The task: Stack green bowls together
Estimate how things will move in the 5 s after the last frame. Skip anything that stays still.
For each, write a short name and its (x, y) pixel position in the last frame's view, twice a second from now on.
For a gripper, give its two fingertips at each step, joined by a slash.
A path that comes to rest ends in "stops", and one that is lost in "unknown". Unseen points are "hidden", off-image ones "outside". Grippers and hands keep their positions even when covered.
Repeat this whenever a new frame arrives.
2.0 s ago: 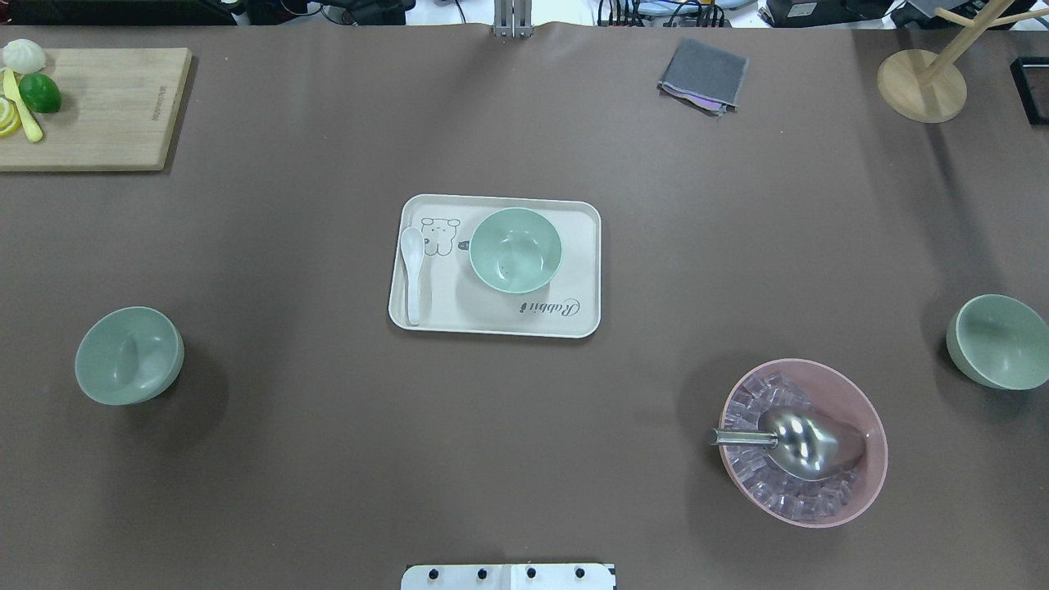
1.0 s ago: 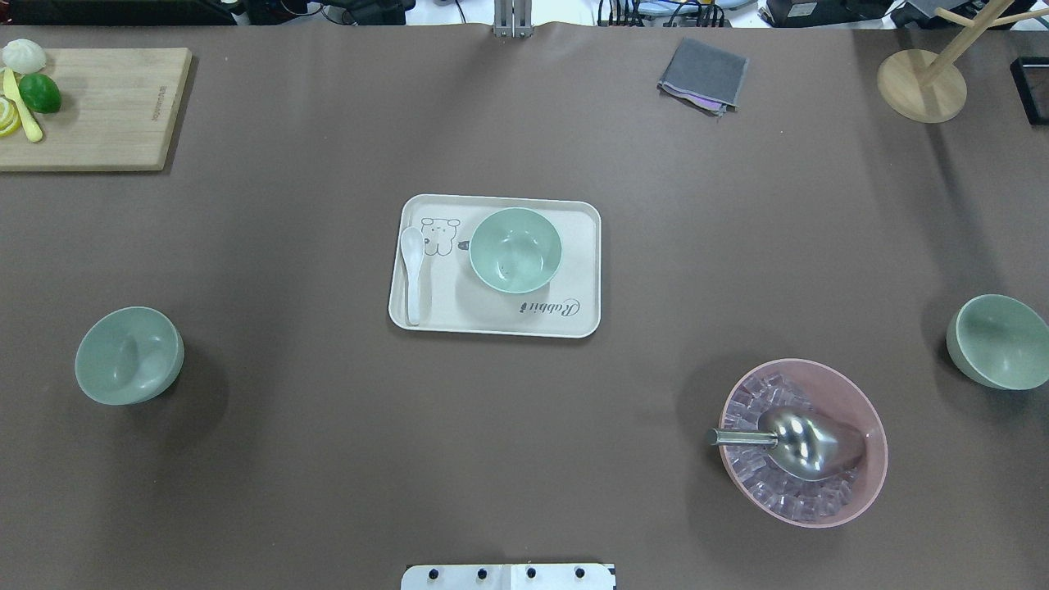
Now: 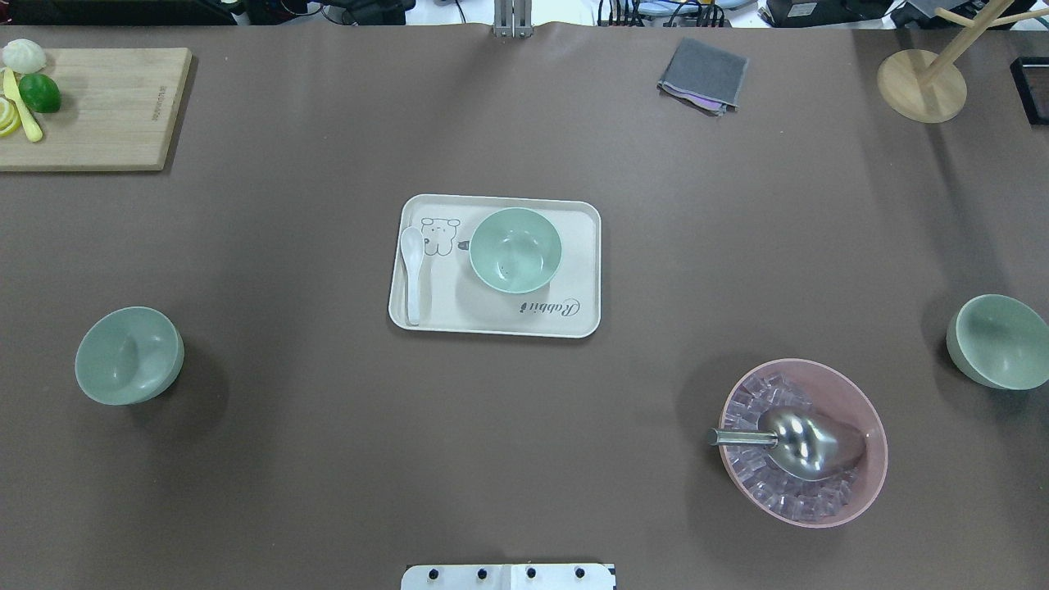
green bowl: (998, 341) (998, 341) (998, 341) (998, 341) (998, 341) (995, 340) (993, 340) (942, 314) (826, 255) (710, 197) (562, 218)
robot's right gripper: outside outside outside outside (1029, 309)/outside (1021, 323)/outside (1019, 335)/(1047, 331) (1025, 335)/(1027, 334) (930, 266)/(932, 266) (756, 213)/(758, 214) (613, 237)/(615, 238)

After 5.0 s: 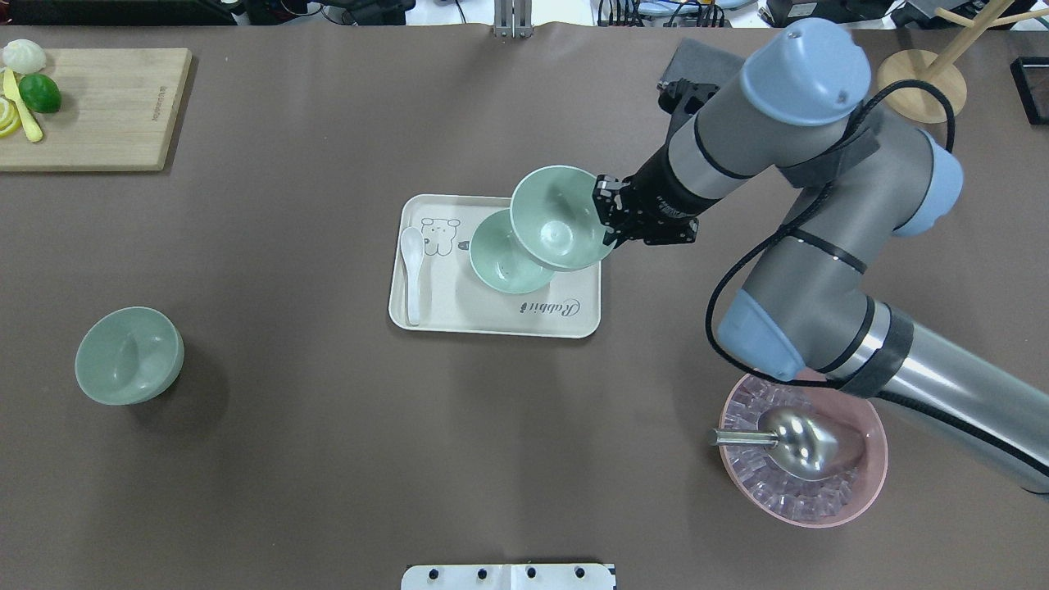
green bowl: (562, 218) (531, 238) (525, 240) (523, 238) (521, 236) (518, 233) (516, 233) (515, 243) stops
green bowl: (129, 356) (129, 356) (129, 356) (129, 356) (136, 356) (146, 357) (175, 345) (231, 313) (311, 257) (431, 240) (475, 235)
robot's left gripper: outside outside/(26, 314) (19, 348)/(72, 358) (51, 352)/(97, 362) (83, 352)/(103, 355) (100, 352)/(101, 352) (131, 343)/(133, 343) (186, 317)/(187, 317) (265, 269)/(267, 269) (386, 250)/(388, 249) (458, 251)/(460, 250)
robot's right gripper: (613, 237)/(615, 238) (577, 259)/(580, 261) (569, 255)/(571, 256) (571, 254)/(574, 255) (571, 255)/(574, 256) (563, 249)/(566, 250) (561, 250)/(564, 251) (560, 251)/(562, 252) (544, 235)/(585, 250) (629, 217)/(687, 237) (735, 216)/(793, 233)

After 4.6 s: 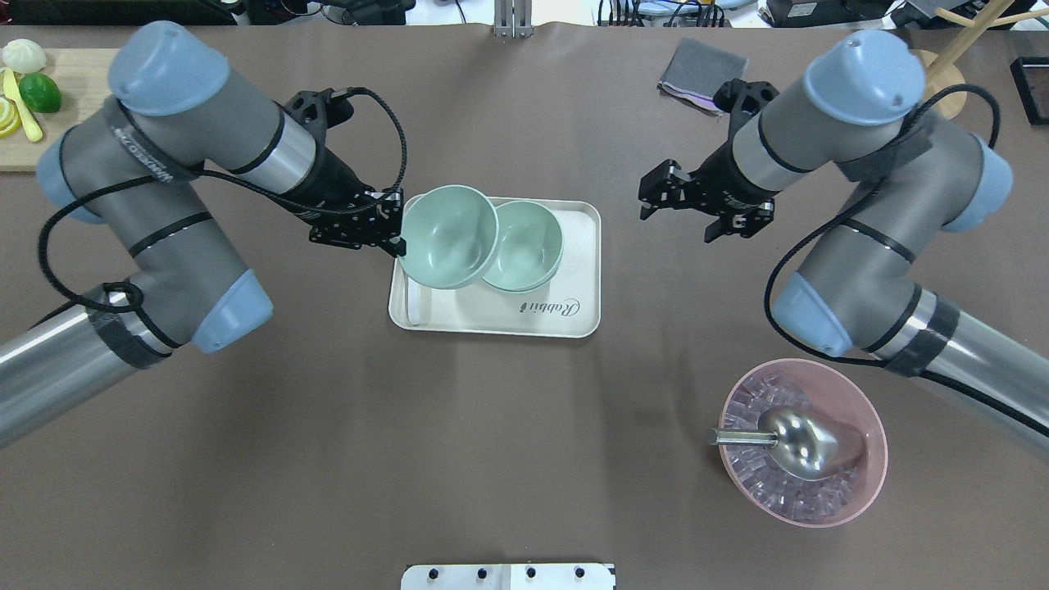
green bowl: (448, 238) (480, 235) (512, 232) (517, 234) (510, 241) stops
robot's left gripper: (399, 250)/(401, 249) (463, 250)/(465, 249) (473, 244)/(475, 244) (473, 238)/(475, 237) (453, 234)/(485, 225) (358, 207)/(415, 188) (141, 214)/(195, 216) outside outside outside outside
robot's right gripper: (645, 215)/(703, 236) (745, 217)/(803, 232) (821, 224)/(879, 235) (857, 224)/(915, 234) (858, 223)/(916, 232) (869, 218)/(928, 229) (958, 211)/(1017, 214) outside outside outside outside

